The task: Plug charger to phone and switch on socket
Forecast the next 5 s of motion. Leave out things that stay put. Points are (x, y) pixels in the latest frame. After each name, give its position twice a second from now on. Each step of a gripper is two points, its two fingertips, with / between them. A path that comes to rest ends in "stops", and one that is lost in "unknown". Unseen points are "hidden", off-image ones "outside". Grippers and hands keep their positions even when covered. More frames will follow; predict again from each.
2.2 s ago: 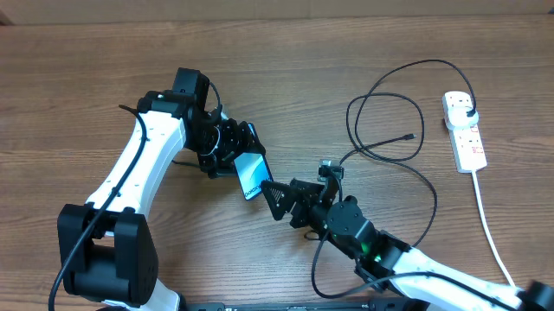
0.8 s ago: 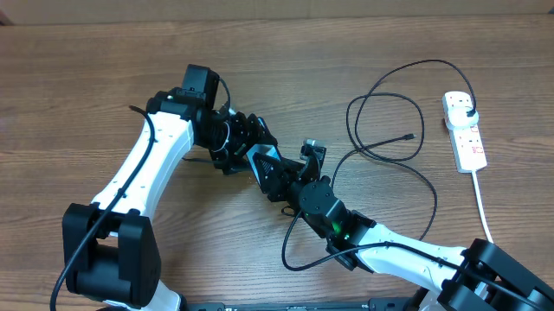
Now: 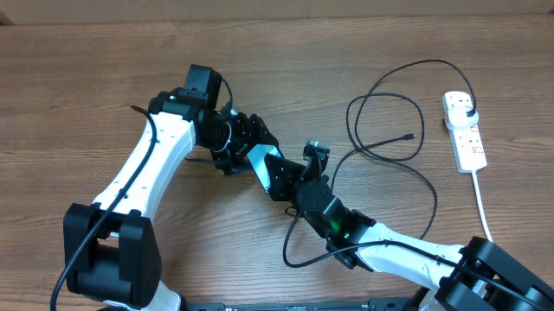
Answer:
blue-screen Galaxy smartphone: (262, 157) (270, 144) (262, 144) (256, 146) (260, 144) (241, 169) (238, 179) (241, 174) (244, 169) (246, 170) (247, 175)
robot's left gripper: (254, 164)/(276, 143) (237, 147)/(256, 116) (210, 151)/(225, 134) (172, 169)/(201, 173) (209, 193)/(209, 169) (212, 197)/(210, 161) (231, 179)/(233, 156) (237, 168)/(238, 160) (239, 162)/(239, 161) (239, 164)/(239, 164) (240, 169)/(240, 169)
robot's right gripper: (270, 158)/(271, 158) (280, 146)/(280, 146) (276, 139)/(276, 139) (269, 146)/(269, 146) (273, 144)/(273, 144) (253, 169)/(253, 169) (247, 176)/(247, 176) (250, 173)/(250, 173) (251, 170)/(251, 170) (250, 173)/(264, 190) (271, 177)/(299, 189)

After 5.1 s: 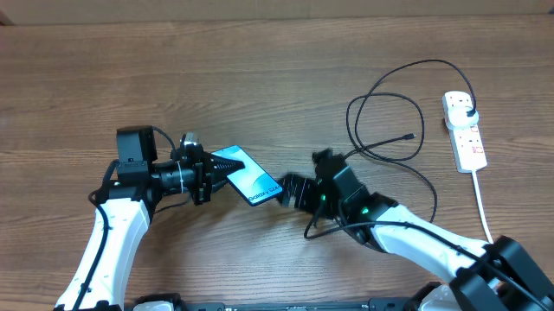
blue-screen Galaxy smartphone: (247, 175) (249, 177) (249, 175) (248, 175) (248, 175) (248, 171) (245, 147) (243, 145) (241, 142) stops
black charging cable: (396, 149) (396, 149) (396, 149) (396, 149) (396, 149) (395, 152) (393, 157) (389, 164) (385, 171) (383, 171) (381, 171)
robot's left gripper: (242, 167)/(242, 166) (245, 167)/(245, 167) (243, 165)/(243, 165) (242, 165)/(242, 165) (242, 165)/(242, 165) (242, 165)/(242, 165) (243, 134)/(243, 134) (245, 136)/(245, 135) (241, 132)/(241, 132) stops
robot's right gripper: (272, 186)/(300, 195) (318, 187)/(325, 190) (379, 122)/(390, 130) (386, 135)/(398, 147) (390, 138)/(390, 138) (384, 124)/(384, 124) (340, 151)/(340, 151) (316, 185)/(316, 185) (297, 213)/(297, 213) (279, 217)/(279, 217) (275, 213)/(275, 213)

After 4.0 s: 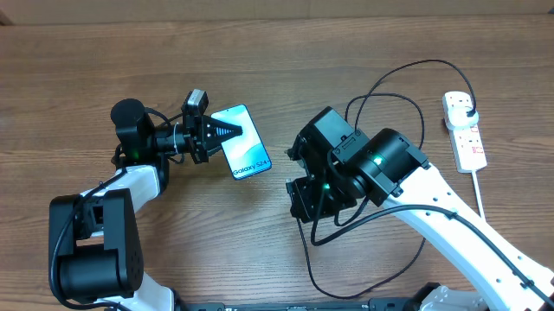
robot's right gripper: (297, 212)/(297, 212) (279, 217)/(279, 217) (275, 212)/(275, 212) stops

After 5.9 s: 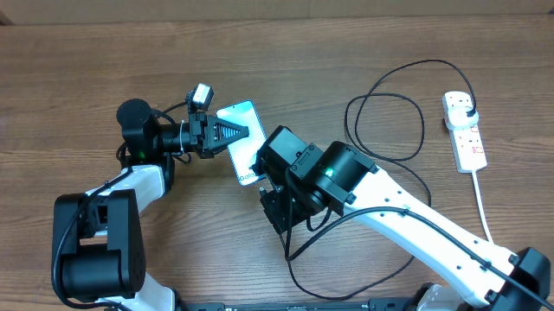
robot's right gripper: (275, 218)/(275, 218) (274, 217)/(274, 217) (272, 212)/(272, 212) (275, 212)/(275, 212) (273, 211)/(273, 211) (272, 210)/(272, 210) (267, 208)/(267, 208) (277, 199)/(277, 199) (268, 191)/(272, 188) (271, 218)/(303, 197) (269, 204)/(277, 200)

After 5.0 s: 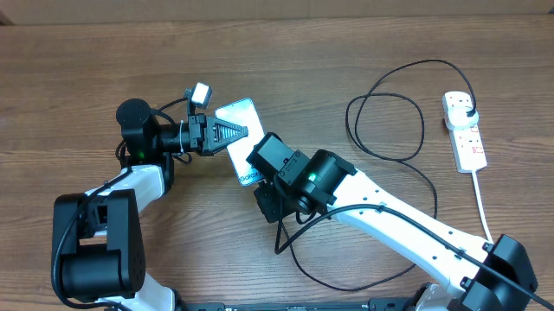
blue-screen Galaxy smartphone: (242, 142) (244, 139) (246, 135) (248, 131) (288, 130) (309, 111) (324, 87) (314, 128) (287, 140) (280, 148) (279, 155)
black charging cable: (379, 170) (379, 170) (379, 169) (379, 168) (384, 169) (387, 165) (391, 160) (387, 170) (381, 171) stops
robot's left gripper: (247, 133)/(247, 132) (247, 130)/(247, 130) (248, 122)/(248, 122) (254, 123)/(254, 123) (283, 130)/(283, 130) (317, 92)/(317, 92) (337, 63)/(337, 63) (304, 128)/(304, 128) (285, 129)/(285, 129) (286, 147)/(287, 146) (278, 152)/(283, 150)
robot's right gripper: (269, 204)/(277, 200) (268, 198)/(268, 198) (271, 186)/(271, 185) (263, 184)/(279, 172) (285, 164)/(336, 132) (406, 195)/(465, 163) (406, 190)/(467, 161) (408, 188)/(469, 162) (362, 162)/(419, 144) (339, 153)/(396, 138) (336, 150)/(392, 135)

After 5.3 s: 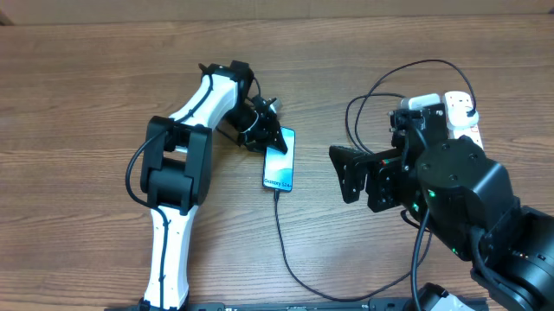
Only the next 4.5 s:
robot's left gripper: (277, 152)/(285, 150) (267, 150)/(298, 144) (264, 150)/(296, 144) (246, 151)/(281, 147) (211, 113)/(255, 115) (157, 140)/(219, 153) (144, 160)/(206, 174) (144, 160)/(206, 174) (144, 161)/(206, 174) (61, 214)/(136, 209)
robot's right gripper: (337, 151)/(393, 138) (330, 156)/(385, 143) (302, 164)/(353, 149) (289, 175)/(338, 159) (406, 125)/(456, 151) (497, 122)/(505, 131) (489, 131)/(489, 131) (479, 127)/(479, 127) (475, 130)/(475, 130) (468, 125)/(468, 125)

